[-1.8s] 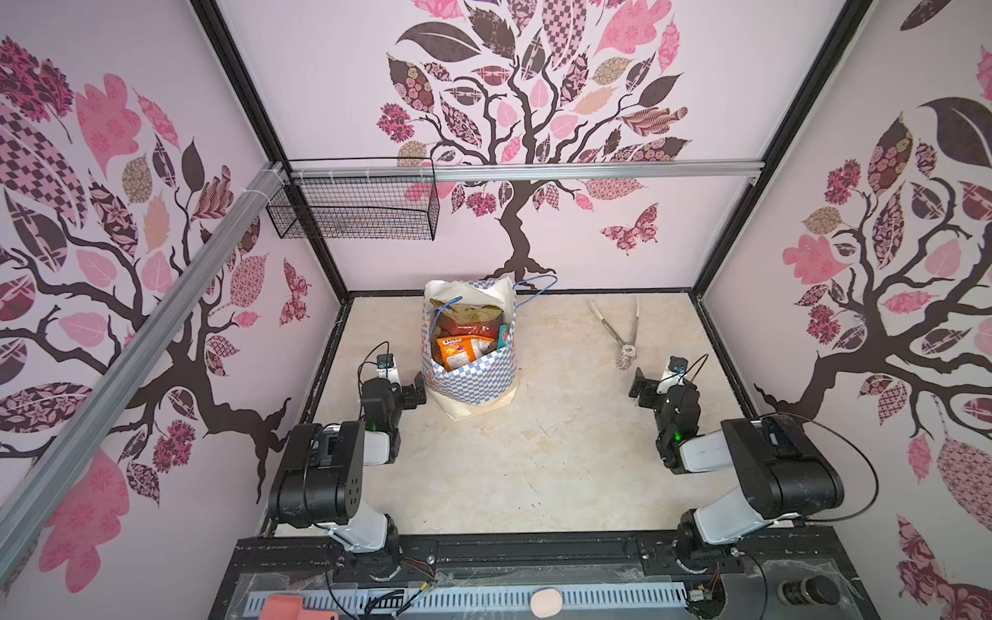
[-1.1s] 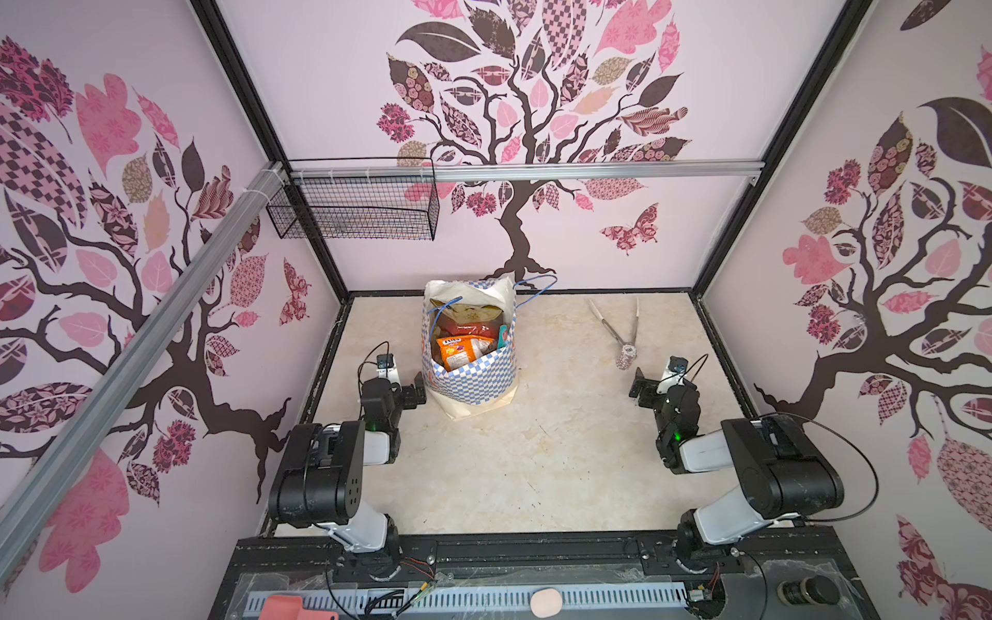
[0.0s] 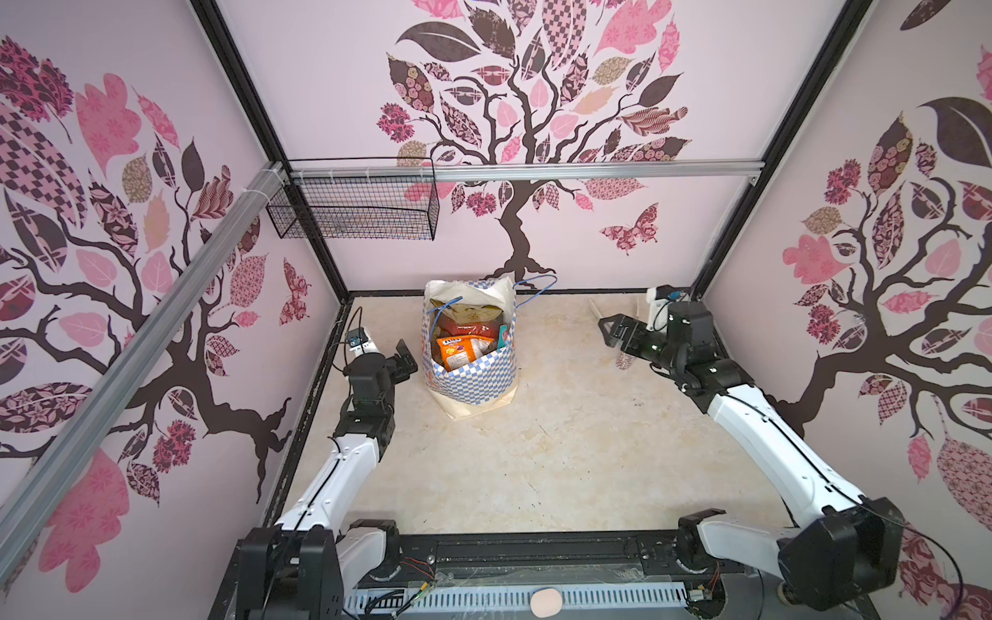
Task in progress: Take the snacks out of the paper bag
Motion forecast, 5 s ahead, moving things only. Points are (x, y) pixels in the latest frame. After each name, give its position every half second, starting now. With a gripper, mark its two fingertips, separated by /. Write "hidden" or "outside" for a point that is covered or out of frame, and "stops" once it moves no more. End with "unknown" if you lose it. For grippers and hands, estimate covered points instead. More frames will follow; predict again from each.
checkered paper bag: (470, 347) (470, 347) (471, 347) (473, 347) (498, 359) (529, 381) (534, 389) stops
orange snack packet: (465, 353) (465, 353) (466, 353) (467, 353) (491, 365) (524, 389) (532, 401) stops
gold and red snack pouch: (470, 330) (470, 330) (471, 330) (472, 330) (498, 341) (527, 363) (533, 374) stops
robot's left gripper: (365, 356)/(402, 341) (393, 337)/(416, 321) (416, 328)/(452, 323) (420, 331)/(425, 330) (455, 336)/(456, 336) (491, 362)/(492, 362) (481, 373)/(498, 368) (451, 365)/(482, 378) (460, 391)/(486, 431) (451, 399)/(482, 433) (449, 397)/(481, 428)
robot's right gripper: (599, 322)/(629, 333) (523, 327)/(556, 330) (510, 321)/(538, 327) (518, 323)/(521, 324) (536, 337)/(537, 338) (582, 363)/(583, 363) (585, 355)/(607, 362) (576, 319)/(609, 311) (530, 372)/(559, 354) (518, 398)/(547, 376) (523, 407)/(546, 389)

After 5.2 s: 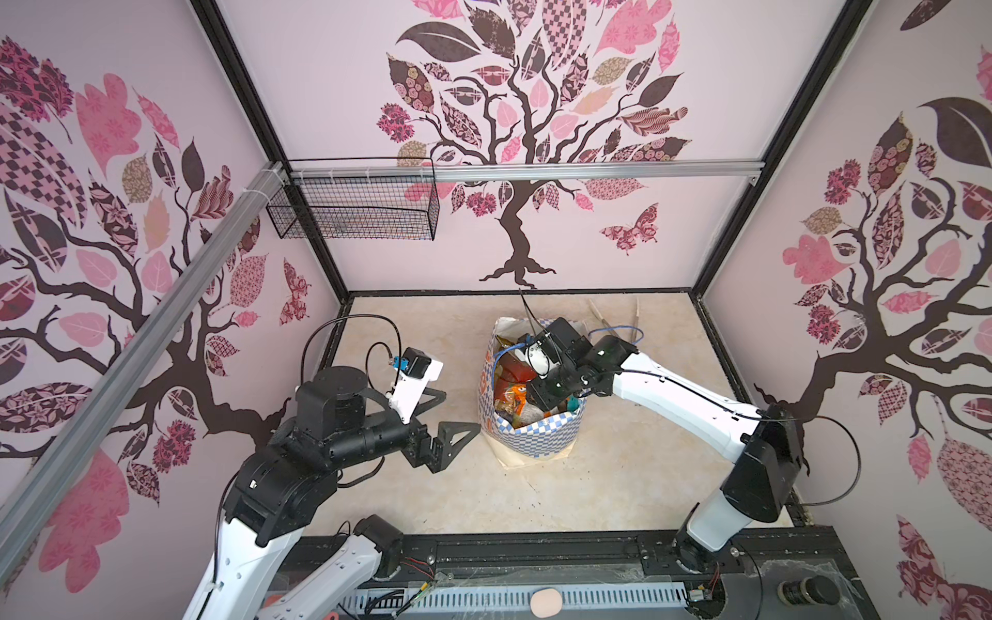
orange snack packet: (529, 403) (533, 382) (541, 361) (591, 328) (649, 341) (654, 392) (626, 426) stops
robot's left gripper: (449, 396)/(481, 428) (450, 391)/(482, 424) (452, 387)/(483, 422) (456, 385)/(486, 419) (460, 383)/(490, 414) (475, 384)/(505, 411) (540, 424)/(571, 466) (555, 428)/(588, 471) (523, 397)/(564, 433) (454, 369)/(502, 389) (432, 372)/(482, 391)
robot's right gripper: (527, 400)/(542, 390) (528, 381)/(532, 379) (539, 350)/(542, 349) (600, 308)/(603, 307) (665, 331)/(669, 331) (665, 377)/(669, 378) (637, 407)/(641, 410) (626, 402)/(651, 419) (645, 344)/(676, 365) (586, 330)/(620, 327) (518, 382)/(553, 363)

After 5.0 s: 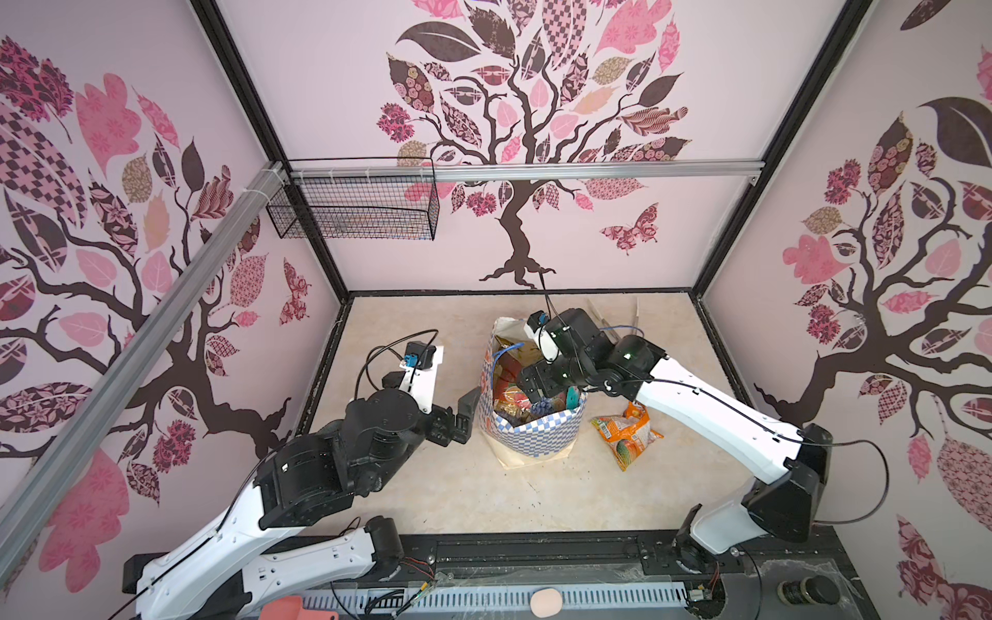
gold and red snack pouch: (532, 383) (532, 383) (529, 383) (526, 382) (528, 379) (527, 367) (527, 345) (555, 313) (628, 289) (738, 308) (667, 349)
robot's left gripper: (432, 372)/(482, 391) (439, 373)/(488, 395) (439, 376)/(488, 398) (447, 378)/(494, 401) (448, 379)/(496, 402) (462, 385)/(507, 410) (466, 387)/(510, 415) (494, 396)/(532, 432) (503, 401)/(538, 440) stops
robot's right gripper: (518, 382)/(553, 363) (502, 372)/(537, 355) (499, 366)/(522, 354) (514, 360)/(519, 358) (519, 353)/(524, 352) (520, 335)/(526, 334) (526, 307)/(532, 306) (547, 278)/(553, 277) (657, 227)/(664, 229) (770, 258)/(775, 263) (679, 304)/(682, 308)

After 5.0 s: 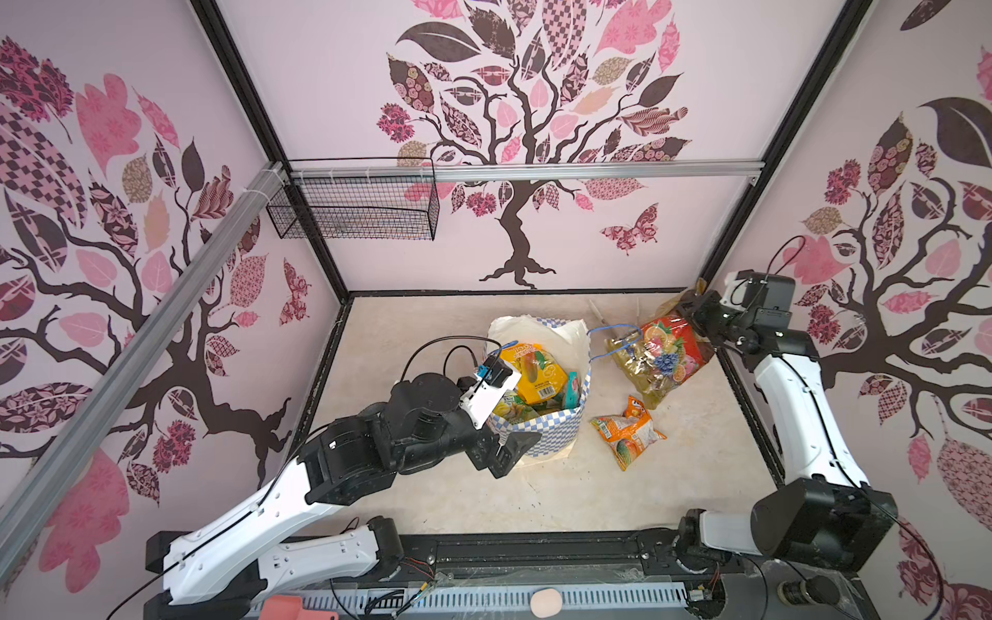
gold and red snack pouch: (667, 349) (623, 367) (601, 367) (595, 369) (609, 381) stops
robot's left gripper: (506, 395)/(540, 437) (504, 395)/(539, 435) (502, 393)/(538, 433) (504, 393)/(540, 432) (503, 391)/(540, 430) (497, 388)/(535, 426) (468, 381)/(512, 411) (436, 385)/(483, 412) (452, 386)/(495, 419) (452, 393)/(493, 429) (459, 390)/(500, 425)
robot's right gripper: (679, 304)/(682, 308) (622, 326)/(625, 329) (593, 331)/(596, 333) (582, 332)/(586, 335) (579, 319)/(592, 331) (618, 286)/(639, 301) (544, 303)/(574, 297) (521, 368)/(553, 359) (513, 373)/(544, 366) (511, 388)/(542, 381) (515, 390)/(537, 385)

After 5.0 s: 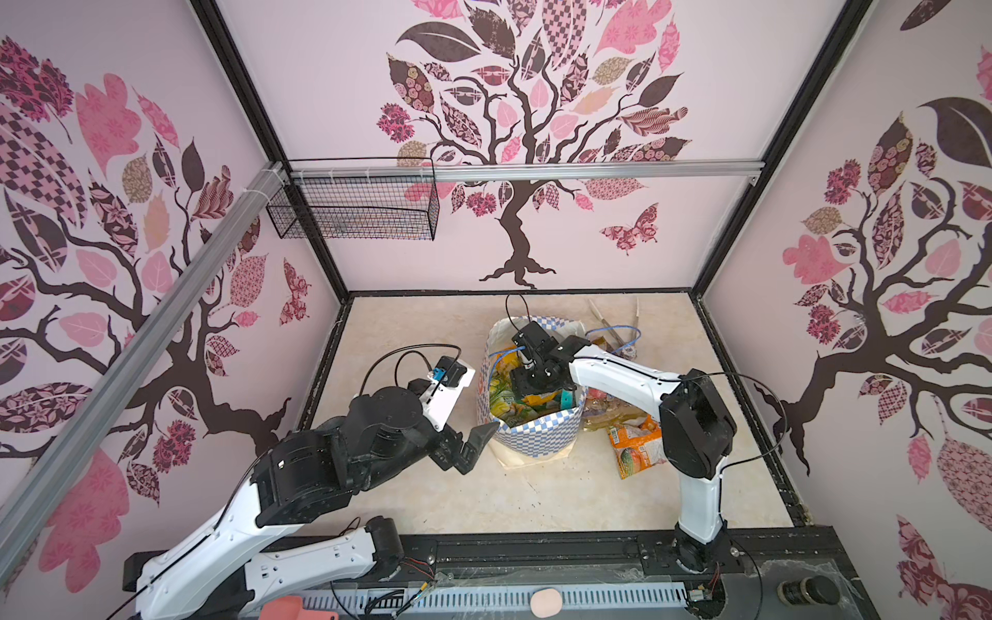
orange snack packet: (640, 443) (640, 443) (640, 443) (640, 443) (640, 443) (640, 443) (640, 443) (640, 443) hidden (662, 440) (665, 442)
yellow snack packet: (529, 375) (530, 372) (529, 364) (530, 356) (540, 332) (577, 286) (654, 293) (675, 372) (611, 432) stops
robot's left gripper: (459, 390)/(500, 426) (476, 386)/(516, 423) (473, 386)/(513, 422) (475, 385)/(515, 422) (477, 386)/(517, 422) (478, 384)/(519, 419) (484, 381)/(524, 417) (509, 384)/(547, 422) stops
robot's right gripper: (514, 391)/(538, 385) (528, 381)/(529, 380) (531, 376)/(532, 375) (537, 360)/(538, 360) (546, 342)/(548, 342) (579, 298)/(581, 298) (663, 308)/(665, 308) (672, 392)/(673, 392) (607, 437)/(609, 438) (607, 440)/(608, 441) (603, 431)/(622, 436)

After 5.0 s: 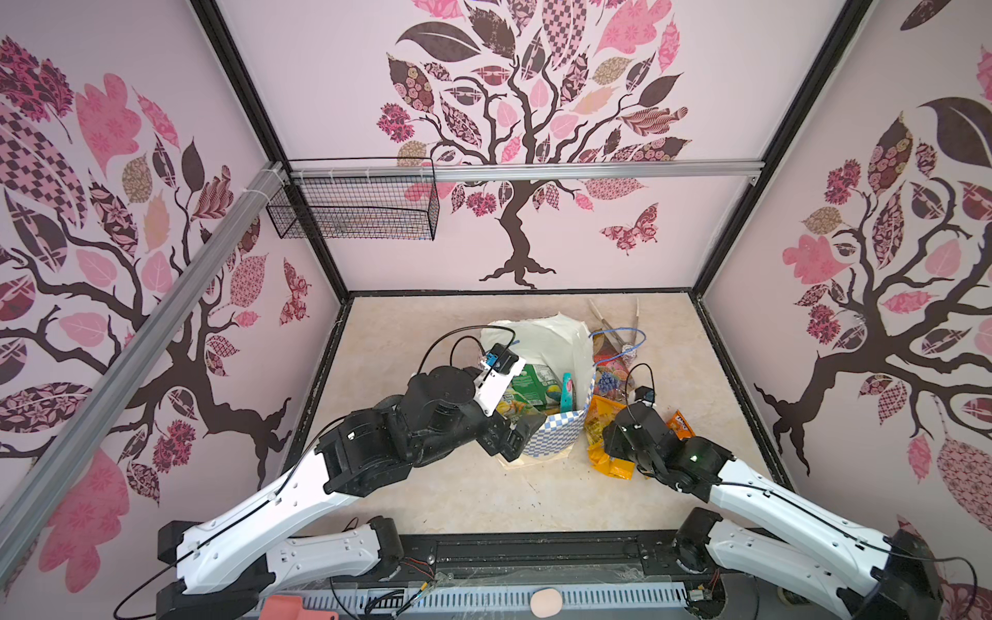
robot's left gripper: (506, 382)/(545, 419) (504, 381)/(544, 417) (489, 373)/(531, 407) (472, 371)/(516, 401) stops
robot's right gripper: (603, 431)/(622, 436) (613, 390)/(652, 401) (596, 342)/(635, 339) (523, 345)/(559, 334) (510, 384)/(544, 372) (508, 403)/(541, 392) (508, 408)/(535, 400) (519, 402)/(527, 400) (528, 391)/(529, 390) (533, 368)/(535, 368) (520, 361)/(544, 357)

